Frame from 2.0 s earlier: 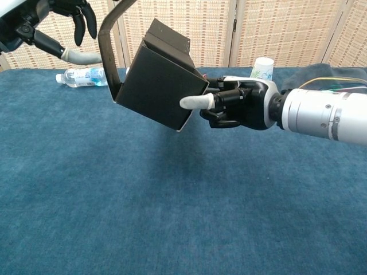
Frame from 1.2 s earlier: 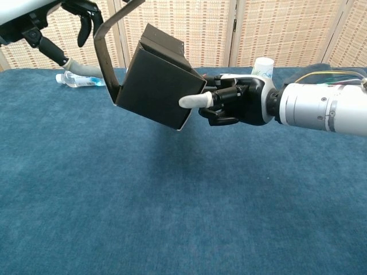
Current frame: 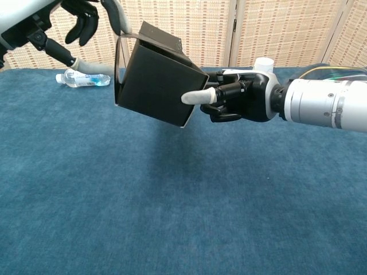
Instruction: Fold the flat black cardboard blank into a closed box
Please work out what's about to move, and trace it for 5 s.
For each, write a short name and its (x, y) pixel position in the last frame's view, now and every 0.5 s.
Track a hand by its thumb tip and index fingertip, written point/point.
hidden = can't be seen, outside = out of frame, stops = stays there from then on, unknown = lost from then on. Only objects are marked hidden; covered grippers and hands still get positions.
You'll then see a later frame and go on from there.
black cardboard box: (159, 77) (162, 77) (162, 85) (160, 88) (157, 91) (153, 96) (154, 102) (155, 102) (158, 96) (156, 107) (142, 131)
left robot hand: (115, 70)/(119, 34) (121, 76)/(132, 36) (126, 84)/(136, 52) (126, 96)/(144, 62) (125, 106)/(144, 76) (124, 115)/(140, 92) (129, 125)/(135, 106) (129, 126)/(135, 106) (119, 120)/(139, 98) (91, 84)/(116, 62) (48, 62)/(71, 35)
right robot hand: (182, 99)/(183, 76) (183, 102)/(185, 77) (183, 110)/(183, 78) (180, 113)/(180, 79) (176, 114)/(177, 79) (175, 115)/(175, 80) (176, 119)/(175, 84) (177, 118)/(176, 83) (179, 114)/(179, 78) (175, 125)/(175, 92) (159, 152)/(161, 114)

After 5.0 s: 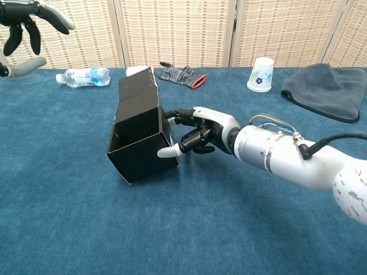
black cardboard box: (141, 133) (149, 135) (153, 138) (153, 137) (153, 137) (153, 137) (153, 137) (153, 137) (155, 135) (146, 118) (144, 115)
left robot hand: (45, 60)/(68, 33) (37, 61)/(59, 30) (32, 74)/(53, 35) (35, 123)/(56, 63) (66, 160)/(93, 107) (99, 168)/(121, 118) (117, 170)/(134, 122) (132, 172)/(143, 126) (136, 168)/(146, 124) (122, 159)/(135, 109) (120, 158)/(132, 106)
right robot hand: (158, 154)/(160, 116) (165, 166)/(169, 117) (211, 150)/(210, 103) (260, 98)/(251, 51) (281, 55)/(271, 9) (292, 52)/(282, 6) (302, 53)/(292, 7) (311, 53)/(300, 9) (306, 57)/(299, 17) (256, 65)/(262, 52) (199, 68)/(200, 66)

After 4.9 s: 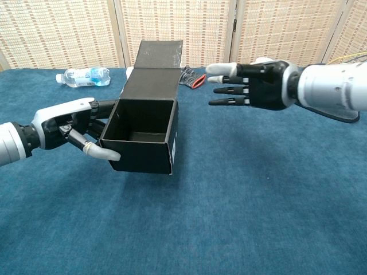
black cardboard box: (144, 114) (146, 117) (144, 112) (141, 114) (136, 123) (136, 129) (135, 133) (131, 138) (126, 151) (127, 155) (127, 151)
left robot hand: (120, 157)/(131, 104) (122, 162)/(135, 111) (121, 163)/(135, 115) (118, 161)/(133, 115) (116, 163)/(131, 118) (116, 168)/(131, 122) (115, 171)/(131, 124) (114, 172)/(129, 126) (114, 172)/(129, 127) (114, 172)/(128, 128) (118, 171)/(127, 127)
right robot hand: (206, 69)/(209, 68) (170, 62)/(167, 58) (169, 66)/(163, 44) (176, 86)/(159, 49) (177, 111)/(152, 59) (169, 132)/(147, 74) (172, 137)/(143, 75) (177, 144)/(139, 82) (173, 164)/(127, 103) (163, 172)/(121, 115) (145, 163)/(116, 115)

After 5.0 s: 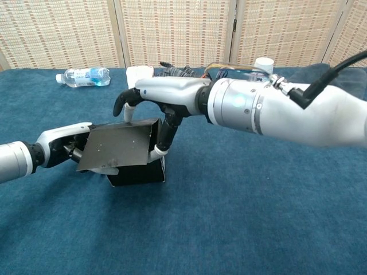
black cardboard box: (127, 151) (124, 154) (122, 158) (121, 159) (121, 159) (122, 158) (124, 156) (124, 154) (123, 151) (122, 150) (121, 148)
left robot hand: (118, 171)/(127, 127) (107, 173)/(123, 128) (102, 177)/(121, 130) (100, 176)/(119, 129) (100, 174)/(118, 127) (97, 176)/(114, 125) (78, 167)/(96, 117) (61, 156)/(81, 109) (54, 153)/(73, 107) (47, 152)/(66, 107) (43, 150)/(62, 105)
right robot hand: (143, 162)/(115, 115) (144, 166)/(117, 120) (139, 166)/(114, 120) (130, 168)/(110, 120) (131, 168)/(112, 121) (137, 167)/(119, 128) (140, 163)/(125, 131) (141, 159)/(131, 136) (142, 153)/(134, 136) (143, 153)/(131, 135) (143, 154)/(126, 132)

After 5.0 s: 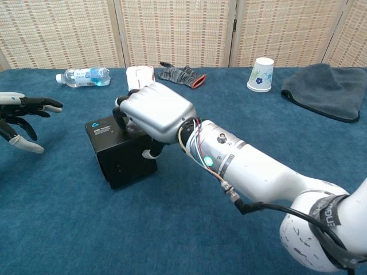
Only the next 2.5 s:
left robot hand: (44, 151)/(63, 105) (39, 146)/(57, 101) (36, 144)/(54, 100) (30, 139)/(49, 92) (13, 128)/(28, 79) (0, 117)/(7, 69)
right robot hand: (143, 154)/(126, 132) (143, 150)/(129, 132) (137, 147)/(126, 131) (154, 125)/(131, 87) (241, 93)/(224, 44) (334, 85)/(321, 40)

